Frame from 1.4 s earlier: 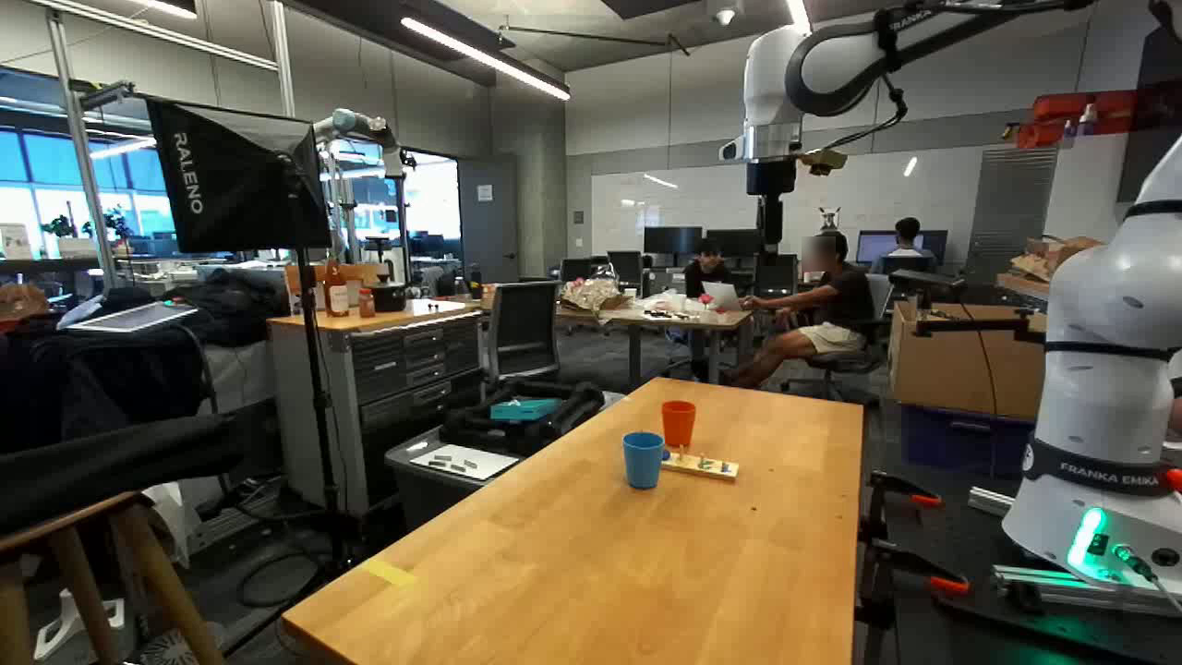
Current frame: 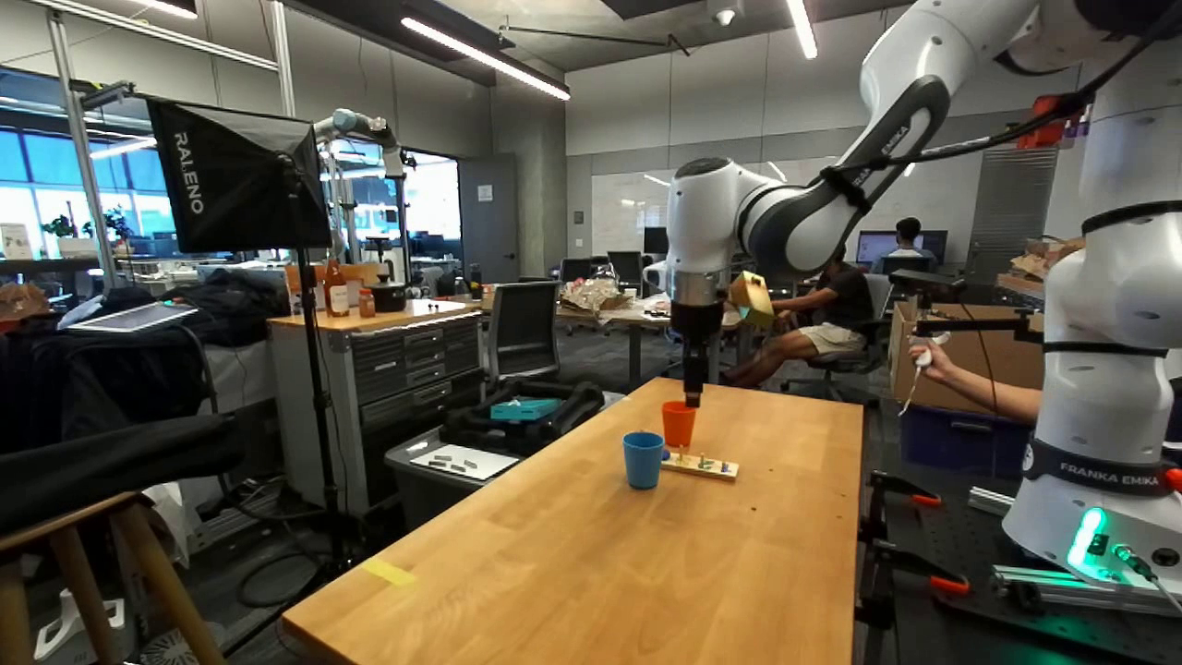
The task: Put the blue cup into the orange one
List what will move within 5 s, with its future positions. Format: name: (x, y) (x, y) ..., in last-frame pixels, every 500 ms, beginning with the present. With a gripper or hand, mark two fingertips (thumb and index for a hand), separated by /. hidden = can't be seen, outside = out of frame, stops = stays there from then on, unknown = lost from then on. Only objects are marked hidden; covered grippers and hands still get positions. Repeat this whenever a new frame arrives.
blue cup: (643, 460) (643, 460) (643, 460) (643, 460) (642, 460) (639, 454) (640, 434) (656, 412) (673, 390) (680, 394) (678, 414)
human hand: (922, 345)/(910, 353) (906, 346)/(890, 358) (898, 349)/(883, 360) (903, 358)/(887, 371) (907, 363)/(891, 376) (916, 354)/(901, 364) (934, 340)/(920, 348) (940, 355)/(925, 364) (946, 369)/(931, 379) (947, 373)/(932, 383) (953, 351)/(938, 359)
gripper: (693, 372)/(692, 403) (673, 424)/(666, 455) (640, 436)/(631, 468) (637, 439)/(628, 472) (642, 456)/(636, 475) (642, 466)/(641, 468) (626, 432)/(626, 434) (640, 379)/(639, 381) (671, 383)/(670, 384) (679, 393)/(678, 394) (676, 384)/(669, 402)

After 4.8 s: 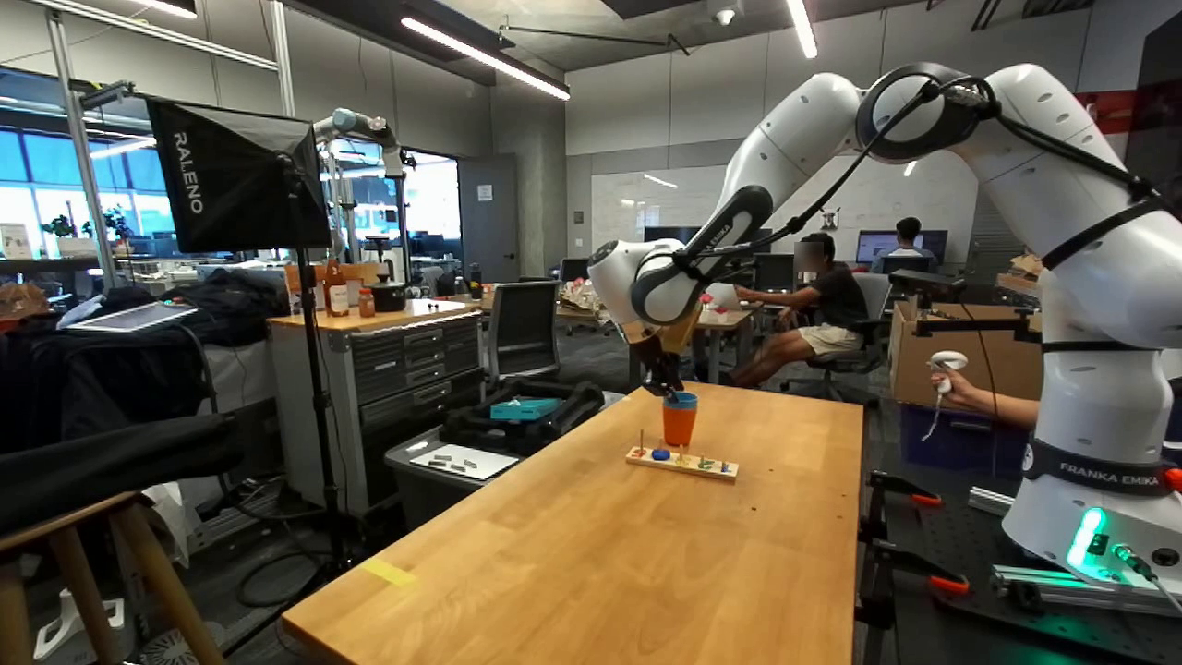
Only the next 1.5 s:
human hand: (944, 368)/(929, 377) (968, 335)/(953, 344) (994, 324)/(979, 332) (1010, 318)/(995, 323)
gripper: (679, 389)/(675, 400) (663, 374)/(651, 399) (634, 342)/(619, 357) (635, 308)/(618, 313)

